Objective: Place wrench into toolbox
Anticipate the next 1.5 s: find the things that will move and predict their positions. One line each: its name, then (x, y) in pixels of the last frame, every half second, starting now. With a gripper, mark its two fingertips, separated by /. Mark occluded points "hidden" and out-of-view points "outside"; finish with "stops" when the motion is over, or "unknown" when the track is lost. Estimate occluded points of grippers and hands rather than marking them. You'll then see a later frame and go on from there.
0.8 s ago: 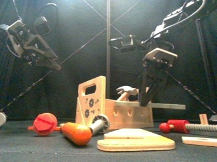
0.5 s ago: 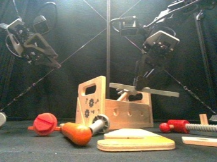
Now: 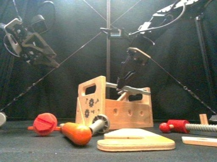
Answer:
gray toy wrench: (126, 89) (126, 92) (125, 96) (125, 100)
right gripper: (120, 89)/(117, 87) (120, 94)/(117, 92) (119, 98)/(116, 96) (119, 102)/(115, 101)

